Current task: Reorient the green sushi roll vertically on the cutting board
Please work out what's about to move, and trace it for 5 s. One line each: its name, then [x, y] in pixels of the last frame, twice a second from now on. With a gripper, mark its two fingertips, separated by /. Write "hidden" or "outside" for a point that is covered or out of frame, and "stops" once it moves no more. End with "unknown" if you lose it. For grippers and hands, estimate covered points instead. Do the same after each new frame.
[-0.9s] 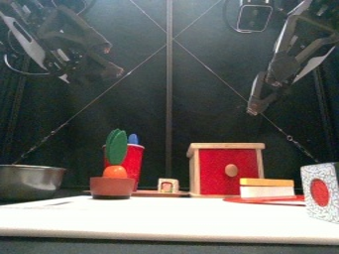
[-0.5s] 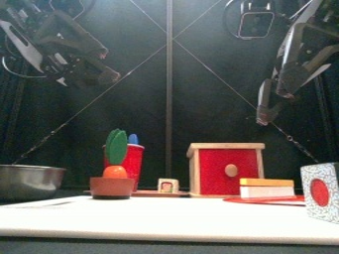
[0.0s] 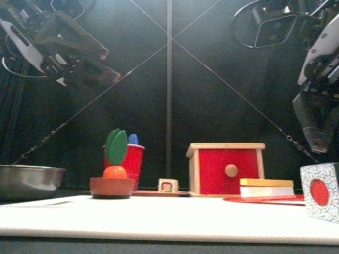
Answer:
green toy sushi roll: [324, 192] [324, 192] [323, 192] [321, 192] [289, 163] [253, 145] [220, 157] [220, 189] stops
left gripper: [105, 54]/[119, 77] [106, 55]/[119, 78] [104, 60]/[116, 82] [102, 63]/[114, 85] [105, 64]/[116, 85] [111, 62]/[120, 84] [121, 55]/[125, 78] [120, 61]/[124, 81] [120, 61]/[124, 82] [125, 57]/[128, 77] [127, 49]/[131, 70]
right gripper: [319, 151]/[337, 133] [336, 181]/[337, 172] [337, 187]/[337, 181] [337, 189]/[337, 186] [292, 171]/[294, 162] [252, 158]/[241, 146] [241, 161]/[193, 156] [246, 179]/[183, 177] [259, 176]/[193, 163] [302, 158]/[273, 132] [323, 170]/[325, 154]

